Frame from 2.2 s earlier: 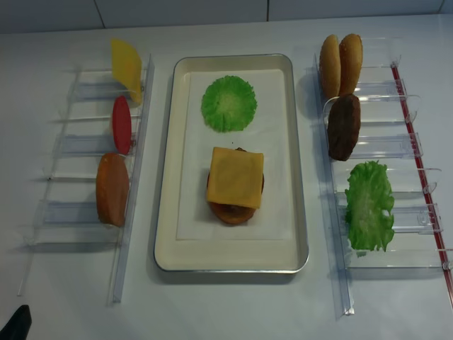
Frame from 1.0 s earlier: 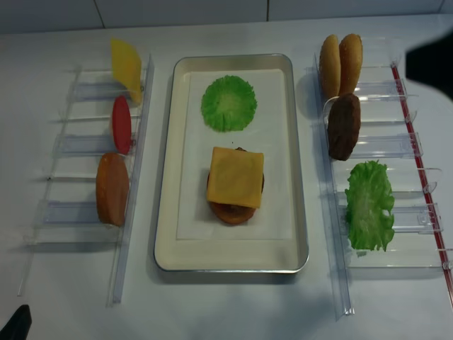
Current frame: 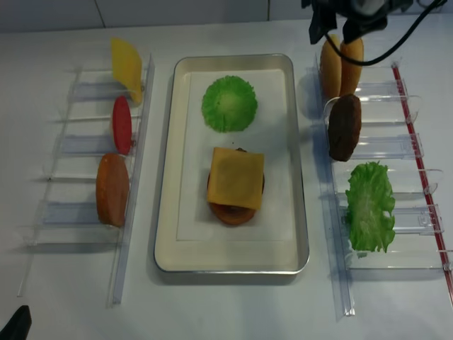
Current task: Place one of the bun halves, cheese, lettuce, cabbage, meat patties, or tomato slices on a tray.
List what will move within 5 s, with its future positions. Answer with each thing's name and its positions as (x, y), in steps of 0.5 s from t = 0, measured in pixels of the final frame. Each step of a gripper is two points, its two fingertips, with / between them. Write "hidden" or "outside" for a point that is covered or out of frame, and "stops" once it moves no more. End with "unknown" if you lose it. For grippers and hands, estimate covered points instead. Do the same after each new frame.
sesame bun top: (330, 67) (330, 67) (330, 67) (330, 67) (331, 67) (330, 66) (327, 63) (324, 61) (317, 59) (305, 49) (308, 48)
sesame bun top: (350, 65) (350, 65) (350, 65) (350, 65) (351, 65) (350, 65) (349, 65) (347, 66) (341, 67) (333, 68) (333, 67)
right gripper: (314, 42)/(348, 41) (314, 47)/(347, 45) (314, 51)/(346, 49) (316, 53)/(345, 51) (321, 55)/(343, 53) (320, 56)/(342, 54) (318, 52)/(339, 50) (316, 48)/(337, 46) (309, 45)/(331, 44) (297, 33)/(319, 32) (298, 27)/(322, 27)

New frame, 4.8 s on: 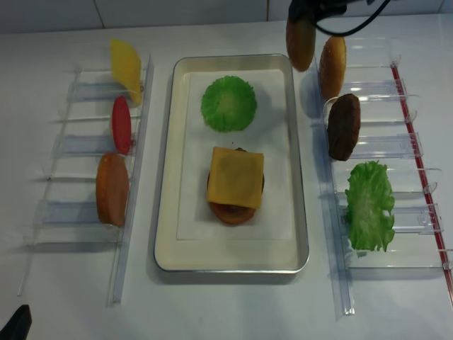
sesame bun top: (300, 39) (315, 60) (302, 131) (285, 165) (266, 174) (250, 175) (234, 162) (231, 159) (231, 165) (232, 166) (233, 168)
right gripper: (292, 21)/(314, 20) (305, 35)/(330, 37) (296, 108)/(317, 118) (283, 142)/(302, 157) (267, 150)/(285, 167) (253, 150)/(271, 169) (236, 137)/(255, 155) (232, 134)/(251, 152) (233, 140)/(251, 158) (234, 142)/(251, 159) (236, 145)/(253, 162)

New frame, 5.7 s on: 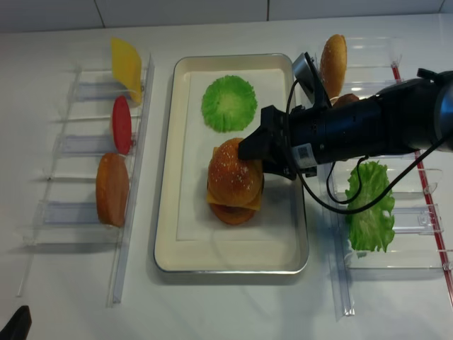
right gripper: (239, 150)/(256, 166) (239, 147)/(258, 161) (247, 148)/(268, 156) (262, 118)/(286, 122) (330, 61)/(361, 53) (384, 62)/(390, 76) (443, 176)/(447, 197) (449, 266)/(452, 283) outside outside (446, 299)/(447, 317)

